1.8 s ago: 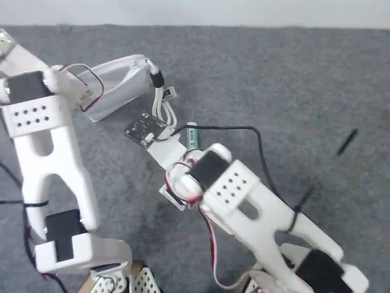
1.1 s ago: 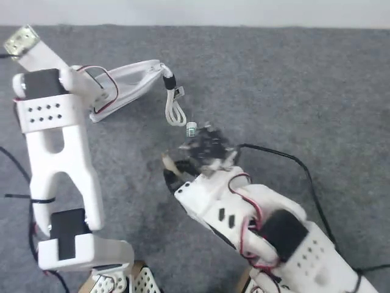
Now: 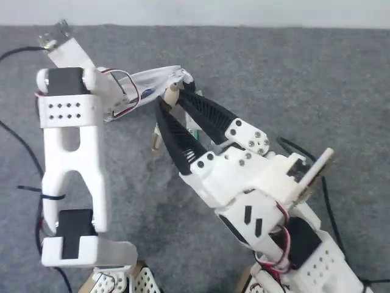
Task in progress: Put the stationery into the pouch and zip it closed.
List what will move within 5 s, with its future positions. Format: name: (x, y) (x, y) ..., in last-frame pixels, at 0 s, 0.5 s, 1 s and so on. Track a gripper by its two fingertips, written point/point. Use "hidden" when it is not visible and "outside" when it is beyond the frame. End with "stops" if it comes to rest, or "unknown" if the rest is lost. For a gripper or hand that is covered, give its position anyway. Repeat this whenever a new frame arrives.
clear zipper pouch: (138, 92) (139, 92) (139, 92) (140, 92) (140, 92) (141, 92) (133, 95) (114, 96) (94, 96) (90, 96) (90, 96)
wooden pencil: (165, 118) (167, 77) (166, 65) (165, 61) (152, 73) (149, 91) hidden hidden hidden hidden hidden
left gripper: (117, 100)/(120, 103) (117, 100)/(120, 103) (117, 100)/(120, 103) (117, 100)/(120, 103) (117, 100)/(120, 103) (117, 100)/(120, 103) (104, 99)/(107, 102) (84, 101)/(87, 104) (63, 104)/(65, 108) (58, 105)/(61, 109) (58, 105)/(61, 109)
right gripper: (158, 97)/(179, 90) (165, 56)/(182, 52) (161, 47)/(178, 42) (156, 45)/(172, 38) (143, 63)/(155, 60) (136, 91)/(157, 73) (133, 100)/(155, 79) (144, 109)/(165, 91) (159, 118)/(179, 104) (169, 124)/(189, 113) (178, 129)/(198, 122)

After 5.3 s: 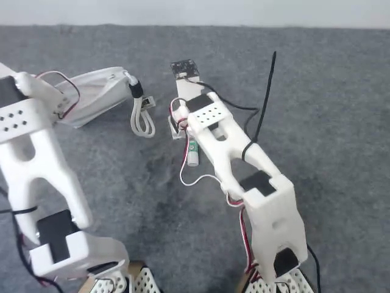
clear zipper pouch: (90, 96) (90, 96) (90, 96) (107, 98) (135, 101) (163, 104) (163, 107) stops
green and white glue stick: (193, 143) (193, 144) (196, 146) (202, 142) (210, 134) (217, 125) (200, 119) (172, 106) (165, 83) (166, 96) (175, 112)
left gripper: (58, 105)/(61, 109) (58, 105)/(61, 109) (58, 105)/(61, 109) (74, 105)/(77, 108) (101, 105)/(104, 108) (127, 104)/(131, 107) (129, 106)/(133, 108) stops
right gripper: (183, 132)/(204, 128) (186, 135)/(200, 131) (189, 137)/(201, 133) (194, 133)/(207, 129) (201, 126)/(215, 120) (207, 119)/(224, 112) (189, 110)/(210, 103) (164, 98)/(187, 90) (153, 80)/(172, 70) (154, 93)/(171, 79) (157, 95)/(183, 73)

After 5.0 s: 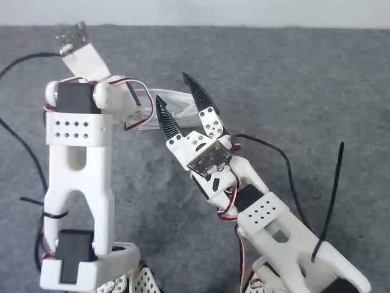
clear zipper pouch: (165, 109) (161, 109) (160, 110) (160, 110) (160, 110) (160, 110) (160, 113) (161, 124) (180, 127) (207, 131) (232, 169)
green and white glue stick: (175, 112) (170, 114) (166, 115) (166, 114) (166, 114) (166, 115) (169, 118) (165, 131) (176, 140) hidden (221, 153)
left gripper: (131, 107)/(135, 109) (126, 107)/(129, 110) (124, 107)/(127, 110) (124, 107)/(127, 110) (124, 107)/(127, 110) (124, 107)/(127, 110) (124, 108)/(128, 110) (133, 106)/(137, 109) (171, 112)/(176, 115) (207, 147)/(218, 159) (194, 143)/(220, 170)
right gripper: (157, 95)/(183, 73) (162, 98)/(188, 75) (174, 117)/(200, 93) (189, 128)/(215, 107) (194, 123)/(219, 107) (194, 121)/(207, 113) (195, 131)/(207, 121) (190, 166)/(202, 156) (179, 209)/(190, 194) (183, 210)/(198, 196) (183, 209)/(198, 196)

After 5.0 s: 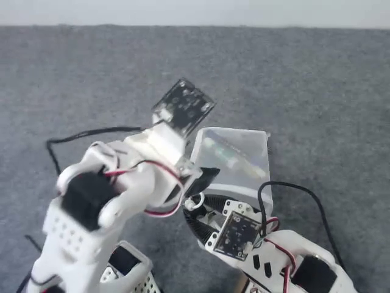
clear zipper pouch: (232, 169) (254, 160) (279, 151) (282, 151) (283, 150) (284, 147) (282, 140) (282, 137) (283, 136) (284, 134) (286, 134)
wooden pencil: (239, 159) (251, 154) (276, 152) (278, 152) (278, 151) (278, 149) hidden hidden hidden hidden hidden
green and white glue stick: (221, 153) (234, 152) (254, 155) (257, 154) hidden hidden hidden hidden hidden hidden hidden
left gripper: (194, 143)/(220, 170) (176, 139)/(202, 164) (199, 158)/(221, 185) (231, 166)/(250, 196) (248, 158)/(263, 183) (258, 151)/(264, 161) (255, 151)/(260, 155) (253, 148)/(259, 153) (256, 148)/(261, 153) (258, 148)/(262, 152) (259, 149)/(263, 153)
right gripper: (183, 209)/(198, 196) (226, 192)/(245, 183) (263, 176)/(285, 171) (265, 175)/(287, 169) (264, 175)/(286, 169) (263, 175)/(286, 169) (264, 171)/(285, 165) (277, 148)/(299, 147) (292, 138)/(311, 136) (307, 127)/(324, 125) (323, 120)/(340, 119)

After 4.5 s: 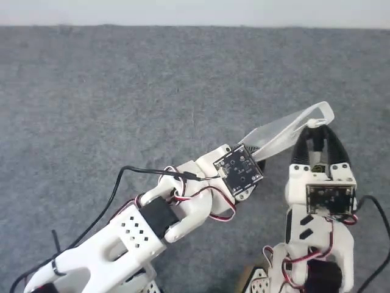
clear zipper pouch: (284, 134) (286, 134) (288, 134) (291, 132) (292, 136) (265, 133) (209, 105) (173, 122) stops
green and white glue stick: hidden hidden hidden hidden hidden hidden (212, 130) (177, 136) stops
left gripper: (258, 148)/(262, 152) (259, 149)/(263, 153) (261, 150)/(264, 154) (264, 150)/(267, 153) (257, 151)/(261, 155) (239, 142)/(247, 148) (170, 102)/(195, 105) (94, 90)/(134, 89) (87, 114)/(92, 114) (96, 140)/(102, 140) (111, 150)/(129, 150)
right gripper: (307, 127)/(324, 125) (323, 120)/(340, 119) (339, 113)/(357, 113) (350, 105)/(368, 105) (354, 111)/(385, 117) (315, 131)/(358, 126) (299, 156)/(340, 146) (295, 166)/(336, 155) (289, 179)/(311, 172) (289, 178)/(297, 179) (291, 185)/(297, 185)

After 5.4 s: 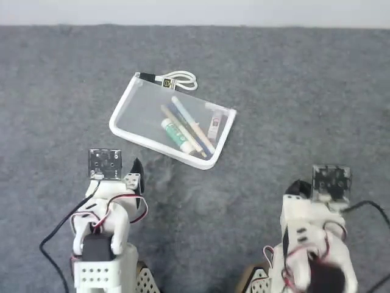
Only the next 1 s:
left gripper: (117, 159)/(137, 158) (120, 171)/(138, 171) (123, 183)/(138, 183)
right gripper: (297, 180)/(303, 181) (292, 192)/(298, 192) (288, 204)/(294, 204)

